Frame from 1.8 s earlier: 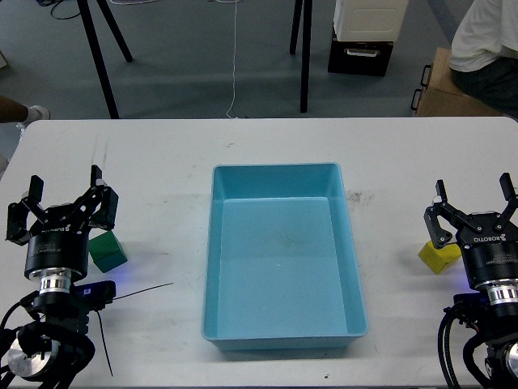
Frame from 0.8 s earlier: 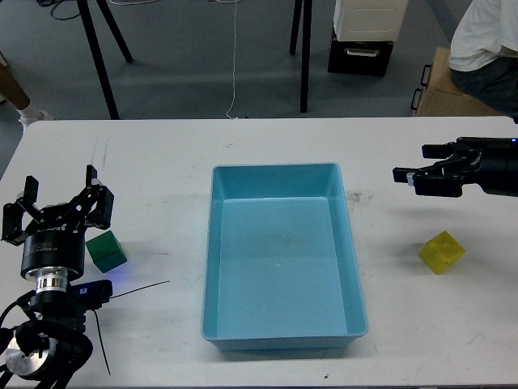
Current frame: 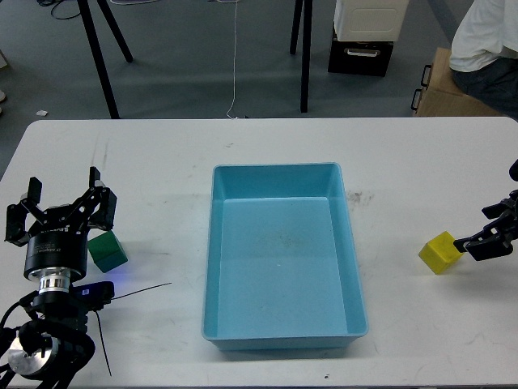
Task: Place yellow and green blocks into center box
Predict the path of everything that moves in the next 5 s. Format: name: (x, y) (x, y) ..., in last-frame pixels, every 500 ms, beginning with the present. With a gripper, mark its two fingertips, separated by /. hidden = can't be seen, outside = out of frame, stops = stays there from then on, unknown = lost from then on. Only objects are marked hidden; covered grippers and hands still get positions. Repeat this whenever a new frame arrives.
yellow block: (442, 252) (442, 252) (442, 252) (441, 251) (425, 215) (348, 199) (278, 194) (268, 237) (269, 246) stops
robot's left gripper: (42, 178)/(97, 169) (42, 179)/(96, 170) (44, 179)/(98, 170) (43, 181)/(97, 172) (40, 182)/(94, 173) (40, 181)/(94, 171) (30, 177)/(85, 166) (28, 173)/(83, 163) (11, 153)/(70, 146) outside outside
robot's right gripper: (456, 245)/(483, 216) (444, 255)/(469, 226) (432, 260)/(457, 233) (432, 262)/(447, 247) (431, 208)/(431, 207) (360, 114)/(360, 113) (281, 186)/(281, 185) (271, 262)/(266, 230) (263, 260)/(265, 216) (200, 128)/(226, 94) (156, 47)/(185, 51)

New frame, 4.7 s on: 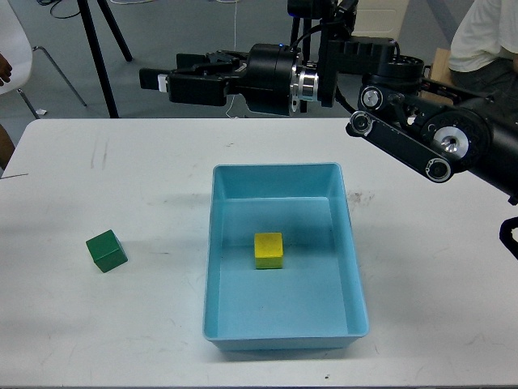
green block: (107, 250) (107, 250) (107, 250) (107, 250) (107, 250) (107, 250) (107, 250) (105, 248) (105, 242) (154, 144) (240, 153)
robot's left gripper: outside outside outside (91, 95)/(58, 93) (142, 158)/(110, 138) (127, 241)/(105, 206) (115, 255)/(93, 220) (115, 250)/(98, 225) (112, 238)/(107, 231) (148, 149)/(141, 140) (285, 166)/(282, 153)
robot's right gripper: (151, 90)/(184, 70) (185, 46)/(205, 59) (345, 17)/(331, 47) (484, 102)/(451, 132) outside/(497, 153) outside/(499, 163) outside/(501, 164) outside/(502, 167) outside/(503, 169) outside outside

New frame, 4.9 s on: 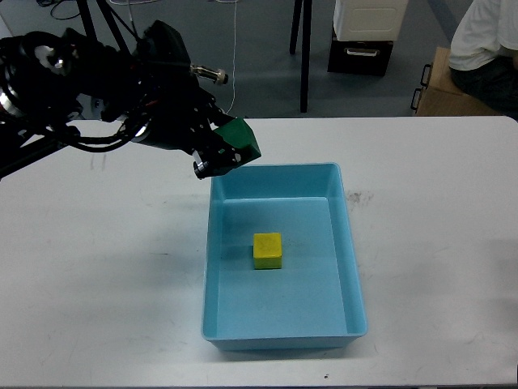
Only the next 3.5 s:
green block: (236, 143) (280, 228) (274, 237) (272, 237) stops
robot's left gripper: (274, 155)/(271, 143) (289, 229)/(288, 214) (282, 244)/(280, 218) (277, 249)/(272, 208) (321, 205)/(303, 160) (298, 31)/(273, 39) (148, 23)/(183, 69) (74, 131)/(132, 149)
robot's right gripper: outside outside outside outside outside outside/(496, 126) outside/(482, 115) (516, 156)/(457, 159)

